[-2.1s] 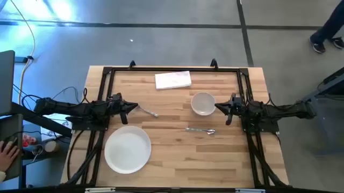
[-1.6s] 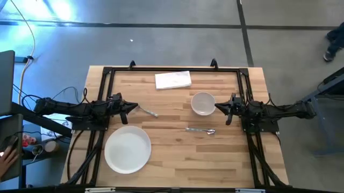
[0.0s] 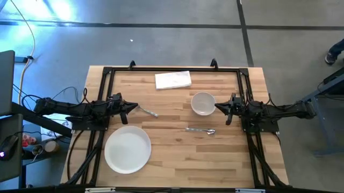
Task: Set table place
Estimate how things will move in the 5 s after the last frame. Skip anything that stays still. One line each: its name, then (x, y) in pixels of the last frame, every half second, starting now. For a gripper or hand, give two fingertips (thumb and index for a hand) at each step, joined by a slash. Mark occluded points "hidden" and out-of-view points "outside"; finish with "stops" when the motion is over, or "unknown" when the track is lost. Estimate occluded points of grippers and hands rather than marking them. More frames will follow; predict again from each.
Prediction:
white plate: (128, 150) (128, 150) (128, 150) (128, 150) (128, 150) (128, 150) (128, 150) (128, 150) (128, 150) (128, 150) (139, 149)
hand on the right: outside outside outside outside outside outside outside (328, 13)/(320, 14) (330, 21)/(322, 22) (317, 44)/(310, 45) (295, 67)/(288, 68)
robot's left gripper: (138, 105)/(138, 105) (138, 105)/(138, 105) (137, 100)/(137, 100) (138, 103)/(138, 103) (139, 108)/(139, 108) (138, 126)/(138, 126) (132, 128)/(133, 133) (132, 124)/(134, 130) (134, 123)/(135, 128) (130, 125)/(131, 130) (133, 128)/(134, 128)
robot's right gripper: (215, 105)/(215, 105) (215, 105)/(215, 105) (215, 104)/(215, 104) (218, 96)/(218, 96) (220, 87)/(220, 87) (221, 83)/(221, 83) (220, 85)/(220, 85) (219, 86)/(219, 86) (219, 87)/(219, 87) (219, 86)/(219, 86) (219, 83)/(219, 83)

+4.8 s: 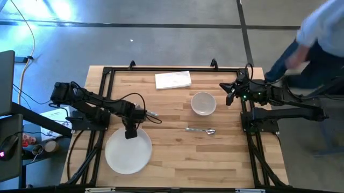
white plate: (128, 150) (155, 147) (169, 150) (172, 153) stops
robot's left gripper: (133, 128)/(133, 129) (145, 128)/(145, 128) (156, 132)/(156, 132) (160, 135)/(160, 135) (160, 133)/(160, 134) (159, 129)/(161, 133) (151, 109)/(154, 112) (161, 87)/(161, 88) (163, 86)/(163, 86) (159, 88)/(159, 88) (156, 82)/(156, 82)

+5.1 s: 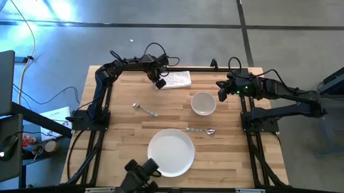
white bowl: (203, 103) (203, 103) (203, 103) (203, 103) (203, 103) (203, 103) (203, 103) (201, 104) (191, 114) (178, 136) (174, 150)
robot's left gripper: (155, 81)/(155, 81) (160, 89)/(160, 89) (159, 83)/(159, 83) (167, 83)/(167, 83) (158, 88)/(158, 89) (146, 87)/(147, 90) (139, 89)/(141, 92) stops
robot's right gripper: (216, 83)/(216, 83) (216, 83)/(216, 83) (216, 84)/(216, 84) (219, 93)/(219, 93) (216, 101)/(218, 100) (213, 100)/(217, 96) (208, 101)/(212, 97) (208, 102)/(208, 101) (196, 104)/(196, 104) (179, 129)/(179, 129) (175, 148)/(175, 148)

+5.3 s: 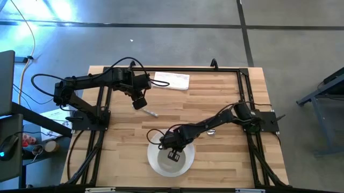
white plate: (171, 153) (171, 151) (170, 151) (170, 151) (170, 151) (170, 151) (170, 151) (170, 151) (170, 151) (170, 151) (171, 146)
white bowl: (171, 159) (170, 158) (170, 157) (170, 157) (170, 157) (170, 157) (170, 157) (170, 157) (170, 157) (170, 157) (171, 152)
metal spoon: (201, 130) (201, 130) (201, 130) (201, 130) (201, 130) (201, 130) (201, 129) (203, 127) (205, 125) stops
robot's right gripper: (177, 147)/(177, 147) (174, 146)/(175, 144) (184, 131)/(185, 128) (196, 130)/(196, 130) (197, 133)/(197, 133) (194, 133)/(194, 133) (195, 127)/(195, 127) (198, 120)/(198, 120) (183, 121)/(183, 121) (175, 134)/(175, 134) (176, 128)/(176, 128)

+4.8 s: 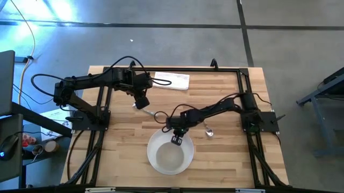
white plate: (170, 151) (173, 138) (174, 133) (175, 130) (176, 127) stops
white bowl: (170, 157) (173, 144) (174, 139) (175, 136) (176, 133) stops
metal fork: (145, 110) (145, 110) (145, 110) (145, 110) (145, 110) (145, 110) (145, 110) (145, 110) (145, 110) (144, 108) (146, 101)
robot's left gripper: (141, 91)/(143, 94) (141, 91)/(143, 94) (140, 92)/(142, 95) (144, 92)/(145, 95) (141, 106)/(142, 108) (144, 109)/(144, 113) (142, 105)/(142, 113) (144, 106)/(143, 113) (144, 108)/(143, 114) (142, 110)/(142, 111) (143, 105)/(143, 105)
robot's right gripper: (176, 134)/(176, 134) (176, 120)/(176, 120) (180, 111)/(180, 111) (184, 106)/(184, 106) (189, 100)/(190, 99) (190, 102)/(191, 100) stops

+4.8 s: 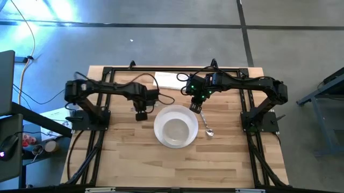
metal fork: (144, 107) (149, 92) (153, 85) (156, 84) (159, 84) (159, 84) (160, 84) (161, 84) hidden (215, 101) (214, 108)
robot's left gripper: (142, 108)/(142, 108) (145, 95)/(145, 95) (154, 88)/(154, 88) (158, 87)/(158, 87) (159, 87)/(159, 87) (159, 87)/(159, 87) (159, 85)/(160, 87) (160, 89)/(162, 96) stops
robot's right gripper: (192, 103)/(193, 102) (187, 101)/(187, 99) (174, 84)/(174, 83) (170, 83)/(171, 80) (162, 80)/(163, 76) (161, 76)/(161, 76) (162, 75)/(162, 75) (173, 68)/(173, 68) (205, 87)/(205, 86) (210, 99)/(210, 99) (209, 103)/(210, 103)

